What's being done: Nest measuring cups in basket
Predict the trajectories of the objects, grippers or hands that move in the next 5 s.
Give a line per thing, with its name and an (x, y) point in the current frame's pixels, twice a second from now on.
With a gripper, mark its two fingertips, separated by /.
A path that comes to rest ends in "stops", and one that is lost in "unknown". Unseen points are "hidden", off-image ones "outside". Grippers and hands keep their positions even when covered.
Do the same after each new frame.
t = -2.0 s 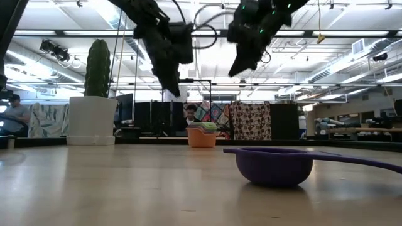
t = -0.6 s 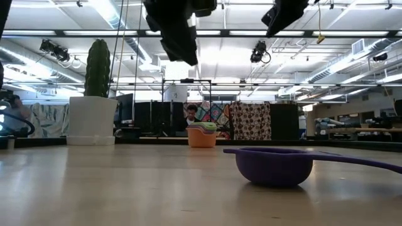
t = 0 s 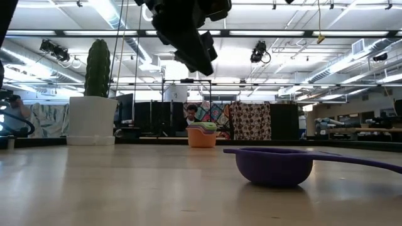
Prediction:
dark purple measuring cup: (289, 164) (289, 164) (289, 164) (283, 163) (267, 161) (264, 83) (193, 43) (180, 66) (187, 73) (195, 76) (200, 72)
robot's left gripper: (208, 73)/(202, 63) (252, 71)/(252, 57) (254, 123)/(257, 114) (254, 162)/(258, 158) (258, 171)/(259, 170) (258, 100)/(258, 99) (192, 51)/(192, 50) (177, 74)/(176, 73) (188, 78)/(188, 78) (192, 80)/(191, 80) (200, 73)/(200, 73)
robot's right gripper: outside outside outside outside outside outside outside (239, 19)/(239, 20) (227, 49)/(227, 49) (225, 57)/(227, 60) (224, 54)/(227, 59)

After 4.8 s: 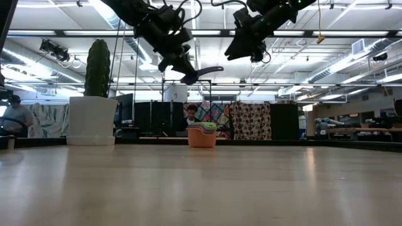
dark purple measuring cup: (197, 75) (206, 67) (210, 61) (211, 61) (212, 60) (215, 62) (219, 62) (218, 60) (218, 58) (218, 71) (210, 81)
robot's left gripper: (197, 75)/(196, 76) (206, 66)/(206, 67) (210, 60)/(209, 60) (211, 59)/(211, 59) (213, 58)/(212, 58) (206, 61)/(205, 64) (188, 61)/(188, 64) (169, 40)/(171, 42) (166, 33)/(167, 35) (165, 34)/(167, 37) (160, 37)/(161, 40)
robot's right gripper: (224, 54)/(227, 59) (224, 53)/(226, 57) (224, 52)/(226, 57) (225, 53)/(227, 58) (225, 54)/(225, 54) (226, 55)/(226, 55) (225, 56)/(225, 56) (216, 61)/(216, 61) (219, 52)/(220, 53) (222, 64)/(222, 64) (209, 76)/(209, 77)

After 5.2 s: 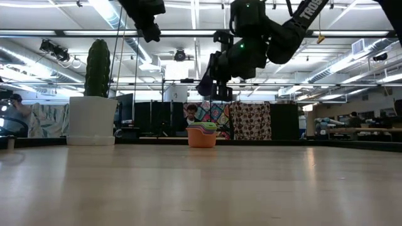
dark purple measuring cup: (207, 85) (210, 90) (210, 94) (201, 102) (199, 109) (199, 112) (198, 114) (197, 114) (198, 114) (200, 115) (196, 115)
robot's right gripper: (207, 75)/(207, 76) (211, 80)/(211, 81) (210, 84)/(210, 85) (200, 93)/(200, 94) (203, 101)/(203, 102) (198, 103)/(198, 108) (199, 103)/(199, 107) (190, 109)/(191, 113) (192, 108)/(191, 112) (196, 111)/(196, 115) (189, 110)/(189, 115)

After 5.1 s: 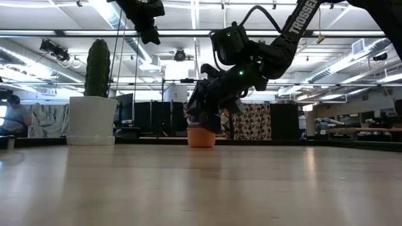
dark purple measuring cup: (195, 115) (200, 117) (202, 122) (204, 126) stops
robot's left gripper: (159, 41)/(160, 44) (159, 41)/(160, 44) (159, 41)/(160, 44) (159, 41)/(160, 44) (165, 49)/(166, 50) (164, 57)/(167, 55) (164, 94)/(166, 90) (175, 101)/(177, 97) (195, 122)/(199, 118) (213, 120)/(216, 115) (204, 122)/(206, 119)
robot's right gripper: (189, 107)/(188, 113) (194, 115)/(193, 121) (196, 108)/(195, 113) (201, 104)/(200, 110) (222, 72)/(225, 78) (234, 59)/(239, 63) (233, 75)/(237, 80) (234, 109)/(240, 113) (236, 119)/(241, 122) stops

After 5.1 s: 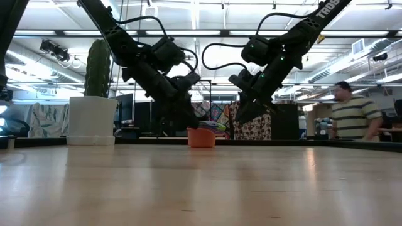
robot's left gripper: (198, 128)/(200, 126) (197, 128)/(198, 128) (198, 126)/(198, 125) (205, 128)/(206, 128) (203, 130)/(203, 130) (193, 113)/(193, 113) (185, 90)/(185, 89) (182, 91)/(183, 91) stops
robot's right gripper: (235, 121)/(240, 124) (230, 130)/(233, 132) (224, 132)/(227, 135) (218, 126)/(221, 128) (224, 130)/(227, 132) (222, 116)/(223, 118) (221, 111)/(222, 113) (238, 97)/(238, 97) (235, 95)/(235, 97) (228, 90)/(228, 94) (222, 86)/(223, 90)

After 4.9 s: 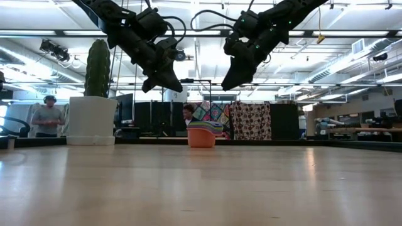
robot's right gripper: (221, 85)/(223, 90) (224, 88)/(223, 90) (223, 87)/(223, 89) (223, 87)/(223, 89) (223, 87)/(223, 89) (219, 84)/(220, 87) (222, 87)/(221, 88) (225, 95)/(219, 92) (225, 102)/(217, 96) (225, 102)/(217, 95) (226, 116)/(214, 107)

